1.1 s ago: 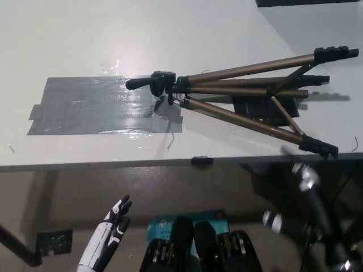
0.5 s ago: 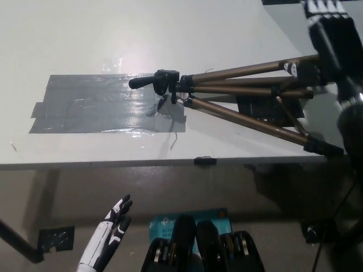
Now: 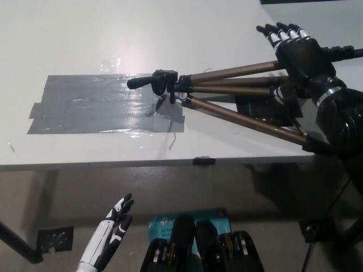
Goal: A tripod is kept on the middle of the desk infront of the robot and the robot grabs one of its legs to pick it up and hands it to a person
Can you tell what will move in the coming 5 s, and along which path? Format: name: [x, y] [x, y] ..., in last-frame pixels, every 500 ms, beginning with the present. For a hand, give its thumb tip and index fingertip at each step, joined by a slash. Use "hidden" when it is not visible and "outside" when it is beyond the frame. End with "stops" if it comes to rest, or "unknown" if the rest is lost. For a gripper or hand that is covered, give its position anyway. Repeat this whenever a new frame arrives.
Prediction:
bronze and black tripod: [252, 94] [252, 94] [252, 94] [253, 91] [254, 91] [251, 79] [229, 24] [212, 4] [196, 3] hidden hidden
left robot hand: [130, 216]/[130, 194] [130, 214]/[132, 193] [131, 212]/[132, 191] [132, 211]/[134, 189] [133, 210]/[134, 189] [134, 207]/[135, 186] [137, 201]/[137, 183] [138, 200]/[139, 177] [139, 200]/[140, 180] stops
right robot hand: [272, 92]/[257, 28] [265, 87]/[243, 24] [265, 86]/[243, 28] [263, 83]/[249, 55] [267, 81]/[253, 62] [264, 65]/[245, 27] [256, 14]/[252, 0] outside [217, 13]/[215, 0] [226, 60]/[214, 7] [255, 132]/[240, 64]

